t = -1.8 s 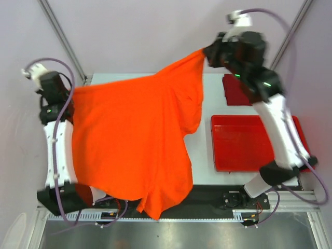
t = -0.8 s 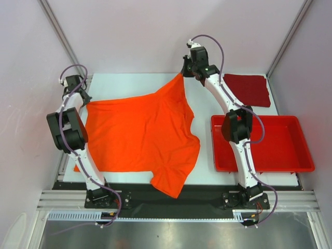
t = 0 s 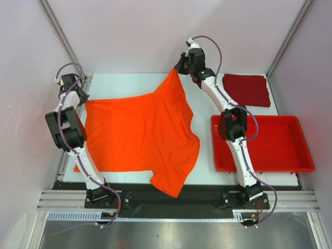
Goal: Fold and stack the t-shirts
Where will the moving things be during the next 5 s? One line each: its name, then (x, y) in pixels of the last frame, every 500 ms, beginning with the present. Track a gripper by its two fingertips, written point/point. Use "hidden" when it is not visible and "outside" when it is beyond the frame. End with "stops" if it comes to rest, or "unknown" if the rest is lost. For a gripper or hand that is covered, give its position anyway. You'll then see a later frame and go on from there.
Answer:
orange t-shirt: (142, 132) (143, 129) (143, 130) (143, 132) (143, 134) (143, 134) (143, 135) (143, 137) (143, 141) (143, 137) (141, 125)
robot's left gripper: (84, 101)/(84, 101) (85, 100)/(85, 100) (86, 102)/(86, 102) (87, 110)/(87, 110) (86, 112)/(86, 112) (84, 106)/(84, 106) (84, 106)/(84, 106) (82, 106)/(82, 106) (87, 120)/(87, 120) (83, 115)/(83, 115) (65, 89)/(65, 89)
robot's right gripper: (176, 67)/(176, 67) (181, 65)/(181, 65) (177, 72)/(177, 72) (181, 74)/(181, 74) (182, 86)/(182, 86) (183, 73)/(183, 73) (185, 84)/(185, 84) (184, 89)/(184, 89) (187, 102)/(187, 102) (187, 93)/(187, 93) (201, 74)/(201, 74)

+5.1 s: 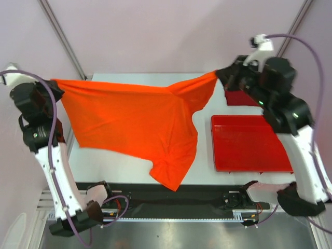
orange t-shirt: (141, 121) (138, 105) (120, 107) (127, 73) (158, 91) (135, 120) (136, 130) (135, 128) (134, 103) (138, 94) (134, 126)
robot's left gripper: (53, 81)/(53, 81) outside outside (8, 48)/(8, 48) outside (44, 77)/(44, 77) (87, 122)/(87, 122) (84, 108)/(84, 108) (57, 76)/(57, 76) outside (53, 90)/(53, 90)
robot's right gripper: (218, 71)/(218, 71) (270, 57)/(270, 57) (240, 21)/(240, 21) (243, 14)/(243, 14) (312, 20)/(312, 20) (199, 18)/(199, 18) (179, 78)/(179, 78) (177, 70)/(177, 70) (197, 44)/(197, 44) (264, 40)/(264, 40) (188, 43)/(188, 43)

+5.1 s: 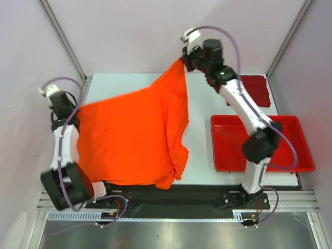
orange t-shirt: (134, 131) (135, 139) (139, 111) (131, 55) (141, 100) (132, 130) (132, 118) (136, 106) (136, 105) (135, 113) (143, 129)
robot's left gripper: (69, 110)/(69, 110) (77, 109)/(77, 109) (67, 80)/(67, 80) outside outside (85, 115)/(85, 115) (80, 93)/(80, 93) (77, 82)/(77, 82) (41, 49)/(41, 49) (5, 60)/(5, 60) (57, 79)/(57, 79)
robot's right gripper: (181, 58)/(181, 58) (178, 82)/(178, 82) (192, 47)/(192, 47) outside (314, 2)/(314, 2) (187, 71)/(187, 71) (184, 73)/(184, 73) (189, 57)/(189, 57) (229, 28)/(229, 28) (261, 41)/(261, 41) (209, 46)/(209, 46)

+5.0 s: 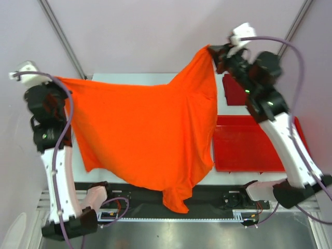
orange t-shirt: (143, 129) (147, 133) (148, 131) (148, 126) (148, 127) (148, 130) (148, 134) (148, 134) (148, 130) (148, 130) (148, 133)
robot's left gripper: (58, 79)/(58, 79) (85, 102)/(85, 102) (91, 95)/(91, 95) (93, 91)/(93, 91) (93, 92)/(93, 92) (96, 99)/(96, 99) (91, 105)/(91, 105) (88, 108)/(88, 108) (89, 102)/(89, 102) (90, 100)/(90, 100) (90, 106)/(90, 106)
robot's right gripper: (209, 46)/(209, 46) (189, 70)/(189, 70) (185, 66)/(185, 66) (186, 66)/(186, 66) (182, 72)/(182, 72) (177, 78)/(177, 78) (181, 93)/(181, 93) (184, 102)/(184, 102) (194, 76)/(194, 76) (194, 83)/(194, 83) (194, 90)/(194, 90)

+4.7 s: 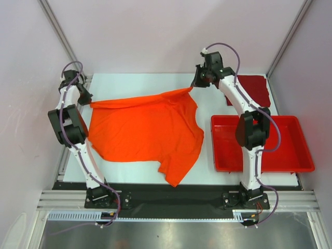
orange t-shirt: (148, 132) (148, 135) (148, 138) stops
robot's left gripper: (90, 103)/(90, 103) (90, 109)/(90, 109) (91, 112)/(91, 112) (91, 116)/(91, 116) (88, 112)/(88, 112) (90, 119)/(90, 119) (90, 120)/(90, 120) (88, 126)/(92, 122) (86, 112)/(89, 109) (96, 113)/(96, 113) (97, 114)/(97, 114)
robot's right gripper: (193, 85)/(193, 85) (196, 98)/(196, 98) (195, 111)/(195, 111) (196, 115)/(196, 115) (196, 115)/(196, 115) (196, 119)/(196, 119) (194, 125)/(194, 125) (193, 127)/(195, 127) (187, 98)/(194, 99) (188, 101)/(195, 103) (190, 100)/(195, 102)

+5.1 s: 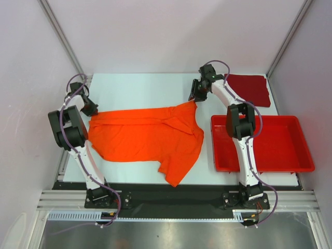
robot's left gripper: (97, 114)/(97, 114) (96, 114)/(96, 114) (96, 114)/(96, 114) (91, 114)/(96, 109) (90, 112)/(94, 109) (97, 116)/(99, 114) (97, 114)/(99, 112) (97, 115)/(99, 114) (98, 120)/(99, 119) (95, 119)/(95, 119) (96, 130)/(96, 130)
robot's right gripper: (190, 100)/(194, 101) (192, 102)/(193, 102) (197, 104)/(198, 104) (195, 101)/(206, 102) (170, 102)/(178, 102) (167, 109)/(174, 109) (168, 118)/(175, 118) (170, 122)/(172, 122) (170, 136)/(174, 135) (172, 128)/(177, 128) (177, 123)/(182, 123)

